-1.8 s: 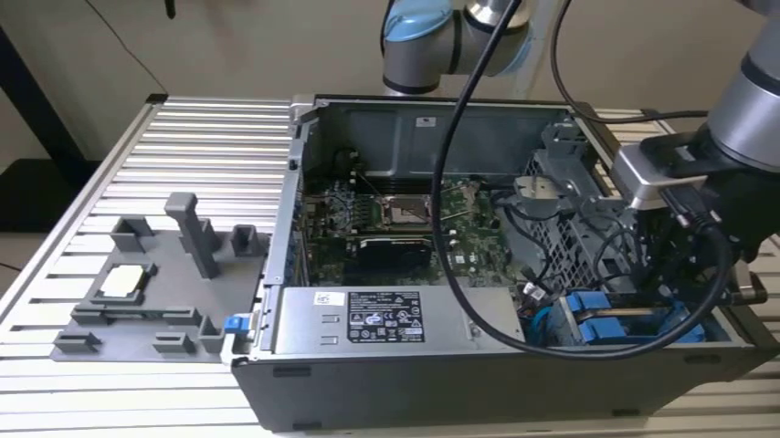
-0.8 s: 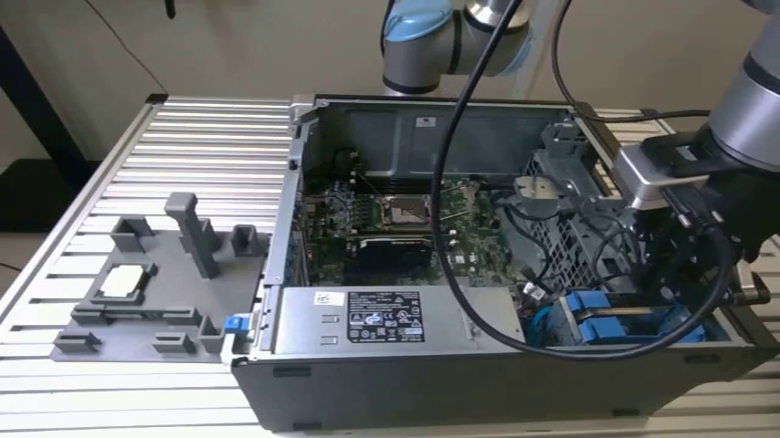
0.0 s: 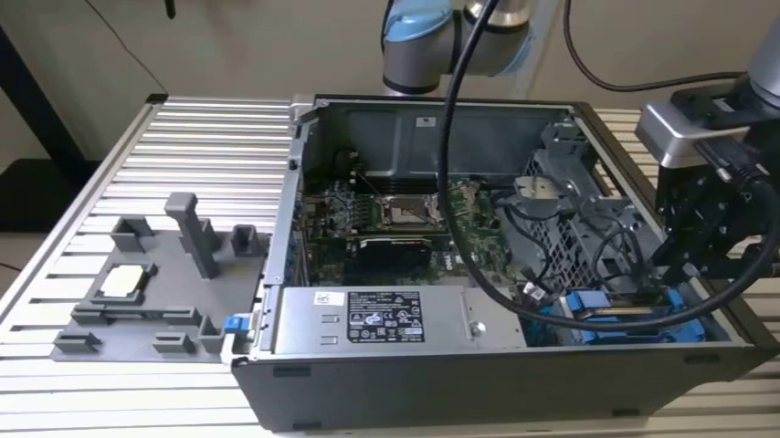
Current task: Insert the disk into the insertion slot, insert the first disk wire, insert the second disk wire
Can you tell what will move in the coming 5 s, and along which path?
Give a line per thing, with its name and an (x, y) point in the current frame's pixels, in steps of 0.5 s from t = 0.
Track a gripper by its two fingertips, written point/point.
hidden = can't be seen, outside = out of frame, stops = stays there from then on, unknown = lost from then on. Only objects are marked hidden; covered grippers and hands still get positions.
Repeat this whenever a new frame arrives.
gripper: (666, 261)/(677, 276) (668, 258)/(679, 274) (659, 259)/(670, 274) (657, 253)/(667, 268) (661, 243)/(671, 258) (667, 233)/(678, 249) (662, 227)/(672, 242) (646, 211)/(655, 225) (630, 201)/(639, 215) (614, 197)/(621, 210) (600, 197)/(608, 211)

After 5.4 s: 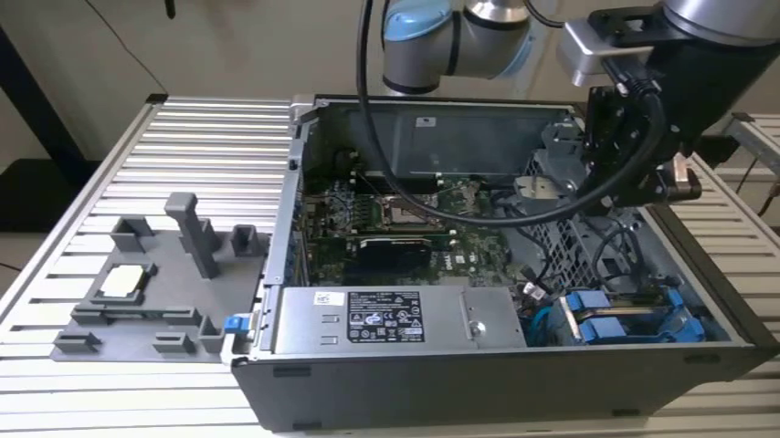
gripper: (590, 197)/(597, 211) (576, 199)/(582, 212) (572, 204)/(579, 218) (568, 202)/(574, 216) (566, 203)/(572, 217) (566, 204)/(572, 217) (566, 204)/(572, 217) (567, 208)/(570, 213) (568, 208)/(570, 213) (568, 209)/(570, 214) (575, 215)/(578, 220)

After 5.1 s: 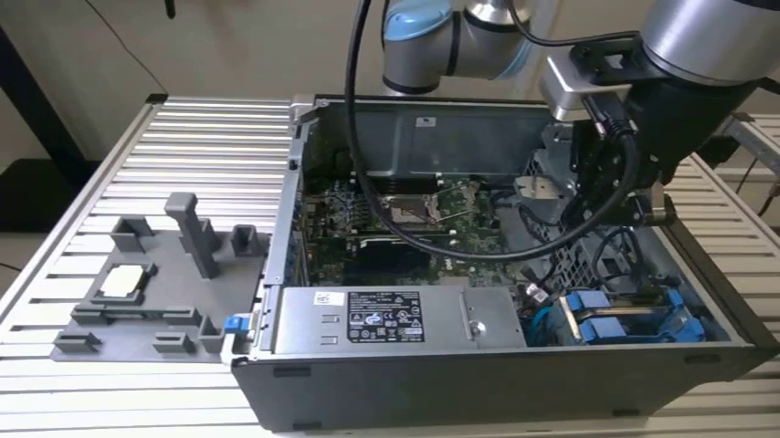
black disk cable: (544, 231) (549, 234) (555, 237) (561, 240) (568, 242) (572, 243) (577, 244) (581, 245) stops
gripper: (577, 217)/(579, 222) (585, 226)/(588, 231) (593, 236)/(596, 242) (602, 248)/(605, 253) (612, 255)/(615, 261) (621, 259)/(625, 265) (630, 262)/(633, 268) (632, 266)/(635, 272) (634, 273)/(637, 279) (636, 280)/(639, 285) (637, 281)/(641, 286)

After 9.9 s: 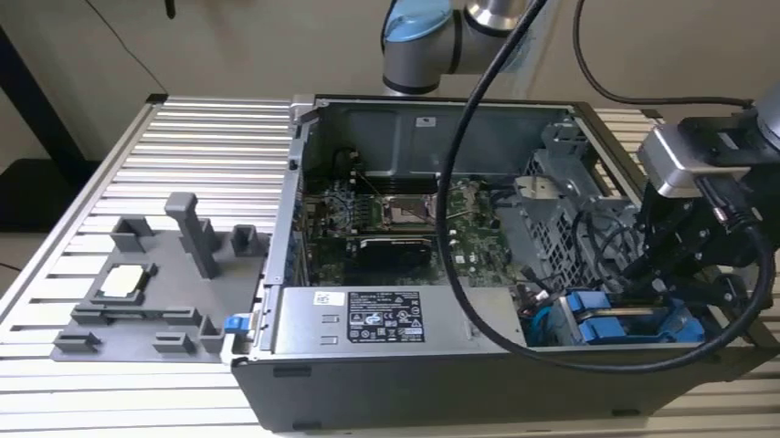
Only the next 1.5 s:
gripper: (639, 273)/(645, 286) (651, 259)/(658, 272) (659, 248)/(667, 262) (659, 248)/(667, 262)

